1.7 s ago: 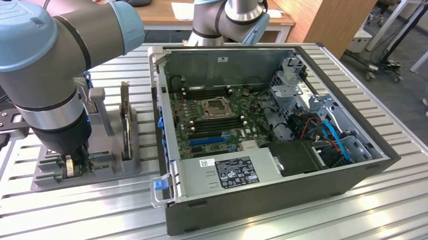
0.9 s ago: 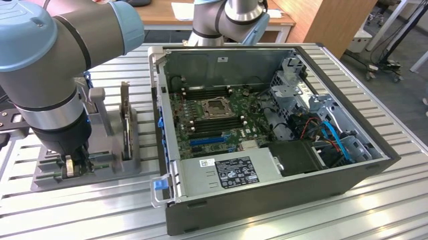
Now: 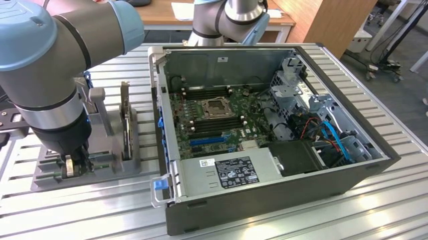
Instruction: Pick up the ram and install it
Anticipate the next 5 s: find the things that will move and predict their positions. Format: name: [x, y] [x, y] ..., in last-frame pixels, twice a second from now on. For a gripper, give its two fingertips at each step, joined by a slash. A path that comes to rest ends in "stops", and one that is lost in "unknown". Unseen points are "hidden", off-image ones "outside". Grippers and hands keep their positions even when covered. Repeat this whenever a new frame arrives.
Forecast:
green RAM stick: [73, 173] [72, 172] [72, 172] [72, 171] [72, 171] [71, 170] [71, 169] [70, 168] [69, 167] [68, 166] [67, 164]
black two-finger gripper: [80, 173]/[81, 169] [80, 172]/[81, 169] [79, 172]/[80, 168] [79, 171]/[80, 168] [79, 170]/[80, 167] [79, 170]/[80, 166] [79, 169]/[79, 165] [78, 168]/[79, 164] [78, 166]/[78, 163] [77, 165]/[78, 162] [77, 163]/[77, 160]

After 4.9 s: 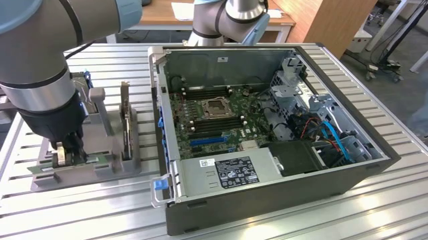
green RAM stick: [68, 164] [66, 162] [65, 160] [63, 158] [61, 156] [59, 154] [57, 151] [55, 148] [52, 145] [49, 141] [46, 137]
black two-finger gripper: [77, 163]/[78, 160] [76, 161]/[77, 158] [75, 159]/[76, 156] [74, 157]/[75, 154] [73, 154]/[73, 151] [71, 152]/[72, 149] [70, 149]/[70, 146] [68, 147]/[68, 143] [66, 143]/[67, 140] [64, 140]/[65, 136] [62, 136]/[62, 132]

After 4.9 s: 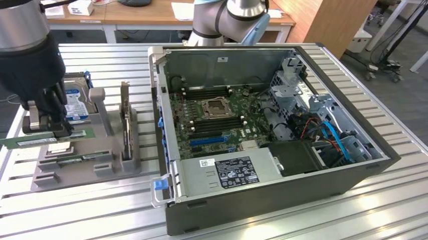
green RAM stick: [47, 138] [43, 134] [40, 129] [37, 125] [33, 120] [30, 115] [25, 109] [21, 103] [16, 97] [13, 92] [11, 88]
black two-finger gripper: [62, 137]/[63, 133] [59, 132]/[60, 129] [56, 127]/[57, 124] [53, 123]/[54, 119] [50, 117]/[51, 114] [47, 112]/[47, 109] [43, 106]/[44, 103] [40, 100]/[41, 97] [35, 94]/[37, 91] [32, 89]/[33, 85] [30, 85]/[32, 82]

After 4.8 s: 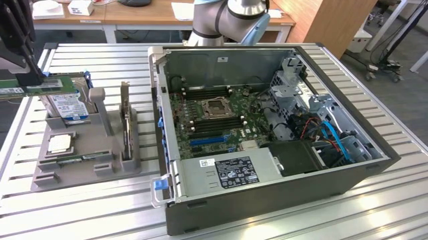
green RAM stick: [11, 89] [12, 88] [13, 87] [16, 86] [27, 85] [38, 85] [49, 85] [57, 84] [64, 84] [72, 83] [79, 83]
black two-finger gripper: [30, 85]/[31, 82] [31, 85]/[32, 81] [31, 84]/[32, 81] [34, 83]/[35, 80] [45, 83]/[47, 79] [57, 82]/[58, 79] [69, 81]/[70, 78] [77, 81]/[77, 78] [84, 80]/[85, 77] [92, 80]/[92, 77] [98, 80]/[99, 77]

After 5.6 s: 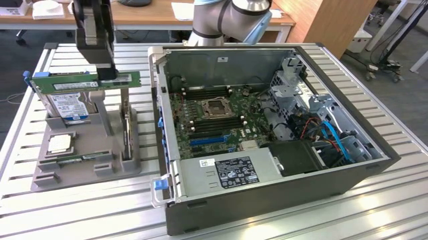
green RAM stick: [88, 83] [95, 82] [103, 82] [111, 82] [119, 81] [127, 80] [135, 80] [142, 79] [150, 79] [157, 79] [164, 79]
black two-finger gripper: [107, 79]/[108, 76] [114, 79]/[115, 76] [121, 79]/[122, 75] [129, 78]/[130, 75] [137, 78]/[137, 75] [145, 78]/[145, 74] [153, 77]/[153, 74] [160, 77]/[160, 73] [168, 76]/[167, 73] [175, 76]/[175, 73] [182, 76]/[182, 72]

